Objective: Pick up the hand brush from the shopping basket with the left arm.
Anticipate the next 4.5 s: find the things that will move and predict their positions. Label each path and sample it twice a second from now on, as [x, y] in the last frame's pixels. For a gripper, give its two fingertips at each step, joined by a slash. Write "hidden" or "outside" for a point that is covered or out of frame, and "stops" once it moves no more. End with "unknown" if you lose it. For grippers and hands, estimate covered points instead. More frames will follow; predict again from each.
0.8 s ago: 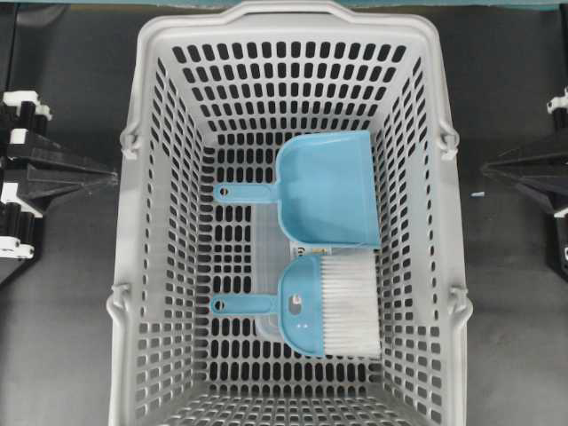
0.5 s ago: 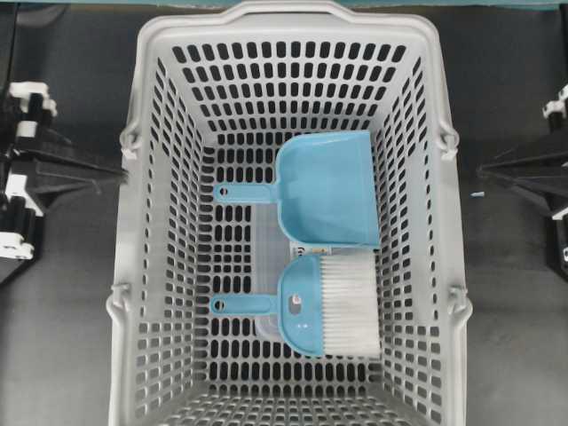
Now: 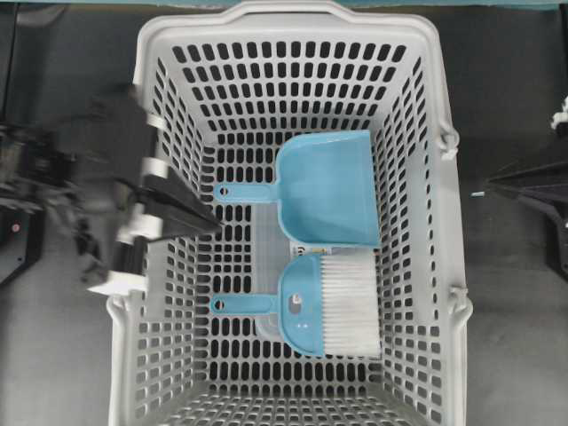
blue hand brush with white bristles: [311, 304] [311, 304] [311, 304] [311, 304] [311, 304] [311, 304] [311, 304] [320, 301] [330, 298] [340, 296]
left gripper: [221, 225]/[220, 231] [217, 205]/[213, 256] [230, 239]/[227, 291] [243, 272]/[240, 327] [241, 278]/[239, 327] [240, 285]/[238, 324] [239, 299]/[238, 311] [232, 291]/[230, 305] [225, 284]/[223, 299] [217, 276]/[215, 294]
right gripper: [486, 179]/[486, 185] [483, 162]/[491, 210] [483, 160]/[491, 213] [484, 159]/[492, 216] [484, 161]/[491, 217] stops

